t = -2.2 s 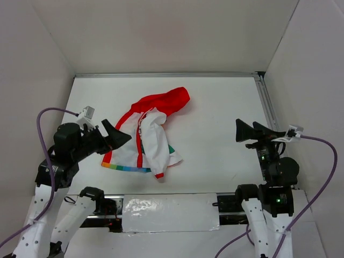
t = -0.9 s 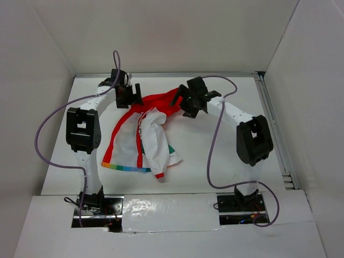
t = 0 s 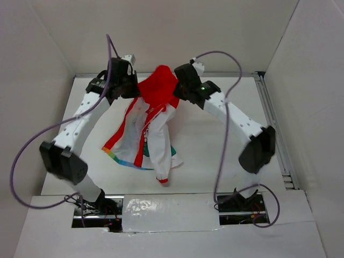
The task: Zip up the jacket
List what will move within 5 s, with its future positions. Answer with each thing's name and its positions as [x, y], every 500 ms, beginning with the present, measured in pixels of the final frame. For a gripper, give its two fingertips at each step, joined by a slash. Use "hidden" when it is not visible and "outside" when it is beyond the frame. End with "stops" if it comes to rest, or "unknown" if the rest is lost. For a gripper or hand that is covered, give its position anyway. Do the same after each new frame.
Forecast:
rainbow and white jacket with red hood: [149, 127] [161, 110] [163, 140] [181, 143] [183, 142] [184, 142] [185, 142] [187, 141] [189, 141] [189, 141] [185, 137]
robot's left gripper: [140, 93]/[140, 93] [112, 103]/[112, 103] [154, 101]/[156, 101] [150, 122]/[167, 118] [115, 161]/[128, 149] [110, 157]/[120, 142] [110, 156]/[121, 142] [123, 160]/[136, 148] [137, 159]/[153, 150] [142, 158]/[147, 156] [126, 138]/[135, 132]
robot's right gripper: [177, 93]/[177, 93] [200, 86]/[200, 86] [198, 69]/[198, 69] [181, 103]/[199, 106] [142, 160]/[160, 154] [132, 180]/[147, 173] [142, 173]/[142, 173] [178, 152]/[178, 152] [208, 169]/[210, 171] [194, 152]/[209, 159] [199, 148]/[215, 154]

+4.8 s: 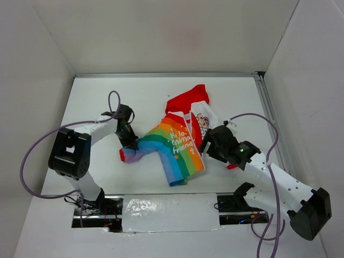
rainbow and white jacket with red hood: [187, 139] [183, 134] [183, 134] [183, 134] [182, 134] [181, 135] [180, 137] stops
robot's left gripper: [137, 149]/[137, 149] [130, 141]/[145, 133] [153, 165]/[169, 161] [147, 161]/[162, 153] [146, 162]/[161, 154] [145, 162]/[160, 154] [140, 160]/[155, 153] [147, 166]/[163, 162] [151, 170]/[168, 167] [154, 168]/[171, 167] [160, 172]/[173, 172]
robot's right gripper: [199, 148]/[215, 155] [191, 149]/[205, 154] [187, 154]/[192, 156] [197, 154]/[197, 154] [190, 153]/[197, 156] [195, 158]/[195, 158] [205, 167]/[213, 170] [194, 165]/[206, 166] [193, 173]/[202, 173] [196, 171]/[196, 171] [196, 169]/[196, 169]

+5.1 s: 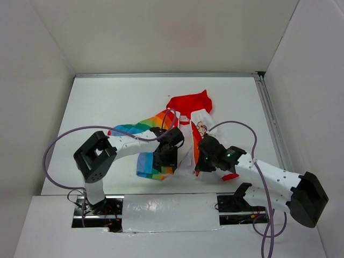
rainbow and white jacket with red hood: [179, 138] [179, 138] [181, 138] [182, 138] [185, 141] stops
robot's left gripper: [161, 171]/[173, 171] [165, 170]/[171, 170] [170, 164]/[170, 164] [171, 155]/[171, 155] [171, 150]/[171, 150] [175, 147]/[175, 147] [175, 146]/[175, 146] [176, 146]/[176, 146] [176, 148]/[176, 148] [176, 149]/[176, 149] [173, 145]/[173, 145]
robot's right gripper: [196, 169]/[196, 169] [195, 170]/[195, 170] [195, 168]/[195, 168] [183, 154]/[183, 154] [182, 150]/[182, 150] [181, 151]/[181, 151] [183, 150]/[183, 150] [184, 147]/[184, 147] [186, 143]/[186, 143] [183, 146]/[183, 146] [182, 150]/[182, 150]

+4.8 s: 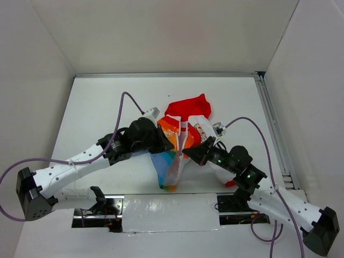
robot's left gripper: [173, 146]/[173, 146] [174, 144]/[174, 144] [174, 145]/[174, 145] [176, 145]/[176, 145] [177, 146]/[177, 146] [176, 148]/[176, 148] [177, 149]/[177, 149] [176, 155]/[176, 155] [180, 161]/[180, 161] stops

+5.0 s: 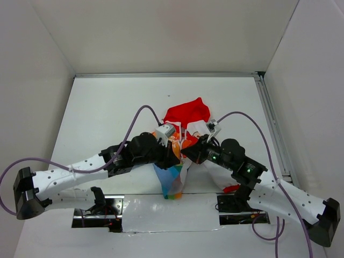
robot's left gripper: [180, 161]/[180, 161] [174, 160]/[174, 160] [175, 159]/[175, 159] [175, 159]/[175, 159] [175, 158]/[175, 158] [175, 159]/[175, 159] [176, 157]/[176, 157] [175, 159]/[175, 159] [171, 158]/[174, 160] [162, 163]/[174, 167] [164, 146]/[175, 156]
robot's right gripper: [181, 150]/[182, 149] [184, 159]/[192, 156] [178, 173]/[184, 169] [174, 166]/[179, 165] [175, 160]/[175, 160] [176, 155]/[176, 155] [180, 153]/[180, 153] [179, 152]/[179, 152] [181, 148]/[181, 148] stops

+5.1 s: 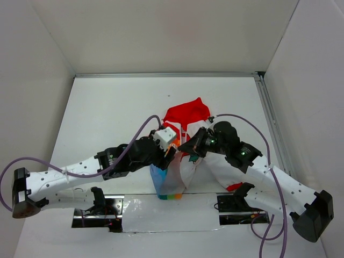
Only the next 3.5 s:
robot's left gripper: [164, 146]/[175, 156] [169, 149]/[176, 158] [174, 152]/[174, 152] [173, 149]/[173, 149] [171, 148]/[171, 148] [169, 156]/[169, 156] [160, 162]/[171, 177] [141, 146]/[157, 147]
robot's right gripper: [179, 148]/[179, 148] [177, 148]/[177, 148] [178, 145]/[178, 145] [178, 141]/[178, 141] [187, 137]/[187, 137] [196, 81]/[196, 81] [198, 63]/[213, 69] [216, 84]/[232, 92]

